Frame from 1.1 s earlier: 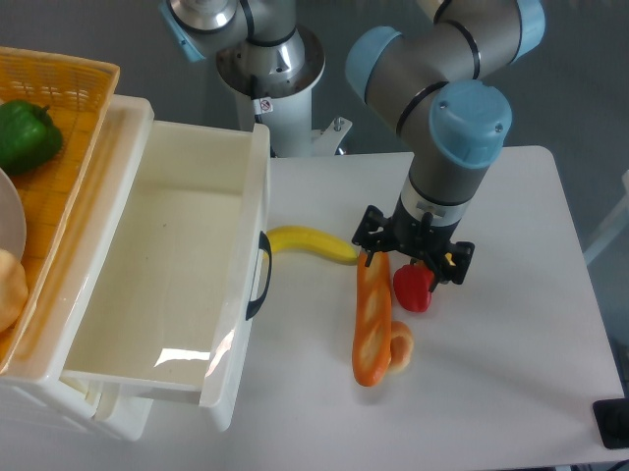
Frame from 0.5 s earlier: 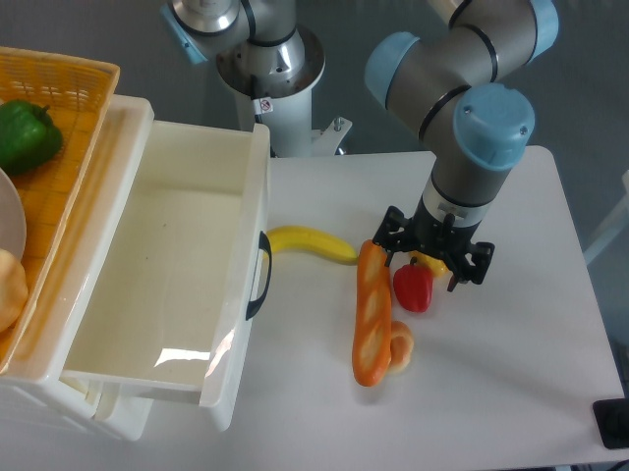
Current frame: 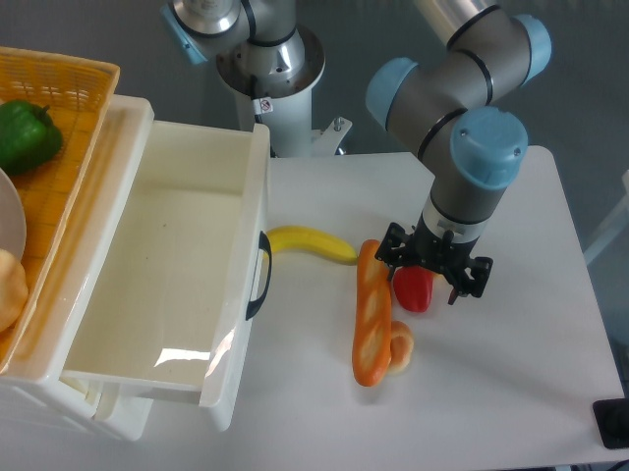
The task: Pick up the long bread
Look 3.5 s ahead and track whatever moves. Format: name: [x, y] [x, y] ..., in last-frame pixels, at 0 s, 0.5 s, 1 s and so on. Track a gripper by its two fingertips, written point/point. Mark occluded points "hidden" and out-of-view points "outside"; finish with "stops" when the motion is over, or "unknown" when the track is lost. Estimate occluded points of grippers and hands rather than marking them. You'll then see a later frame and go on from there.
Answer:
long baguette bread: [372, 313] [372, 313] [372, 313] [372, 313] [370, 312] [368, 311] [372, 310] [370, 296]
gripper: [450, 297]/[393, 275] [441, 313]/[389, 292] [421, 309]/[373, 288] [407, 310]/[360, 288] [398, 310]/[352, 287] [383, 307]/[366, 299] [377, 301]/[377, 301] [378, 283]/[378, 283]

